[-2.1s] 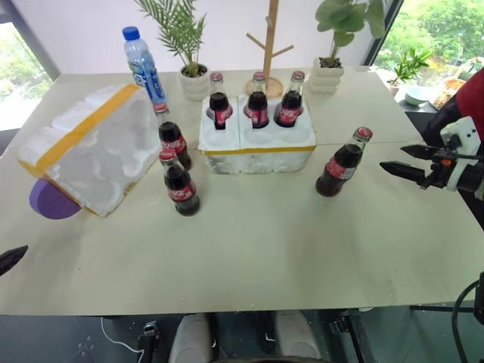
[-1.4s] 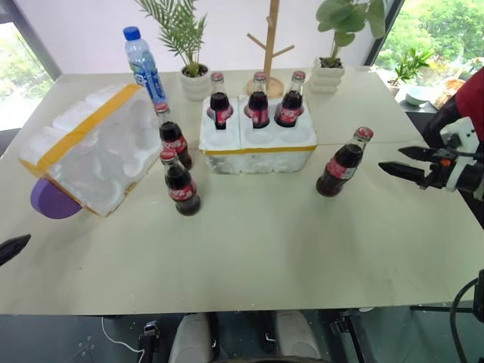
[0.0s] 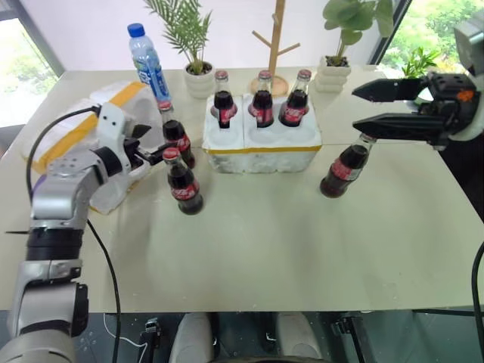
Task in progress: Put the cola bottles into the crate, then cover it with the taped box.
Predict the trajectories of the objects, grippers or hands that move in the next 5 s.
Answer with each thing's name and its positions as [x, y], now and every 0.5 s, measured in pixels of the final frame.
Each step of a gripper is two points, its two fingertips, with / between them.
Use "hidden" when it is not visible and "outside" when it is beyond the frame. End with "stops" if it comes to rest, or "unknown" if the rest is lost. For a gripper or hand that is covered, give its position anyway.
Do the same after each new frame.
glass cola bottle: [175, 140] [175, 139] [175, 137] [197, 109] [223, 90] [231, 117] [225, 125] [225, 125] [225, 125] hidden hidden
glass cola bottle: [182, 185] [182, 185] [182, 185] [185, 184] [188, 182] [188, 182] [188, 182] [188, 182] [201, 170] [233, 139] [265, 109]
glass cola bottle: [343, 166] [343, 166] [343, 166] [348, 166] [353, 167] stops
white foam box with yellow tape and purple handles: [94, 148] [94, 148] [94, 148] [96, 145] [98, 143] [98, 143] [98, 143] [98, 143] [99, 143] stops
left gripper: [176, 144]/[151, 127] [183, 146]/[164, 130] [187, 147]/[172, 132] [211, 123]/[199, 107] [236, 109]/[225, 90] [241, 138]/[228, 116] [201, 108]/[185, 79] [183, 161]/[169, 128] [200, 188]/[187, 157] [239, 156]/[224, 130] [279, 124]/[262, 104]
right gripper: [352, 125]/[351, 93] [342, 131]/[342, 99] [334, 136]/[337, 107] [332, 141]/[338, 113] [330, 147]/[340, 119] [333, 145]/[344, 116] [320, 148]/[327, 117] [316, 149]/[320, 117] [314, 152]/[316, 120] [314, 155]/[316, 122] [314, 157]/[317, 124]

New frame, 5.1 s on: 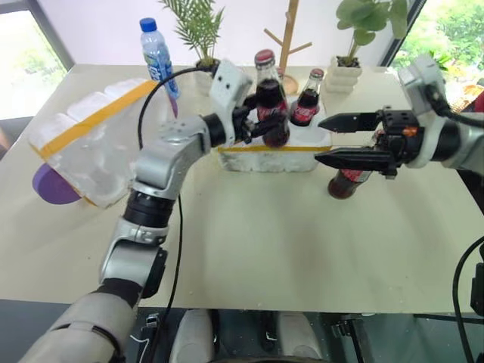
glass cola bottle: [271, 103] [272, 106] [270, 117] [268, 124] stops
glass cola bottle: [353, 167] [353, 167] [353, 167] [352, 164] [348, 159] [347, 164] [340, 146] [317, 90] [306, 105] [303, 123] [303, 123]
left gripper: [287, 118]/[269, 99] [283, 100]/[264, 77] [276, 88]/[257, 59] [249, 103]/[234, 70] [204, 145]/[199, 112] [206, 138]/[197, 105] [204, 135]/[193, 102] [195, 135]/[180, 103] [191, 138]/[175, 107] [169, 147]/[151, 115] [110, 167]/[91, 130]
right gripper: [314, 157]/[317, 125] [323, 168]/[330, 139] [334, 180]/[346, 156] [341, 187]/[359, 170] [337, 181]/[363, 175] [319, 158]/[343, 153] [314, 143]/[332, 140] [289, 91]/[308, 89] [281, 106]/[301, 102] [285, 121]/[308, 106] [311, 117]/[321, 88]

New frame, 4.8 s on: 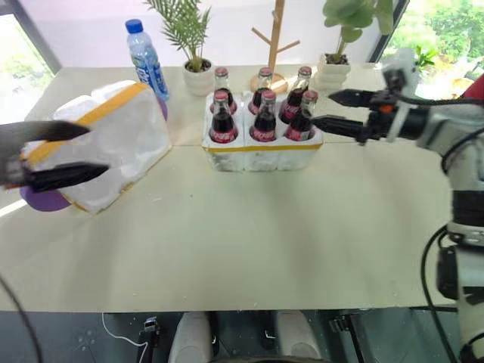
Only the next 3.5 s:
white foam box with yellow tape and purple handles: [97, 144] [97, 144] [93, 145] [104, 144] [117, 44] [173, 63] [228, 82] [272, 97]
left gripper: [110, 167]/[91, 130] outside [52, 200]/[29, 175] [67, 187]/[54, 172] [91, 98]/[82, 85] [127, 97]/[119, 87] [163, 95]/[157, 90] [180, 102]/[174, 101]
right gripper: [310, 121]/[327, 96] [312, 110]/[312, 77] [305, 135]/[304, 95] [309, 141]/[309, 99] [316, 146]/[323, 114] [320, 149]/[329, 122] [323, 152]/[336, 130] [327, 156]/[342, 138]

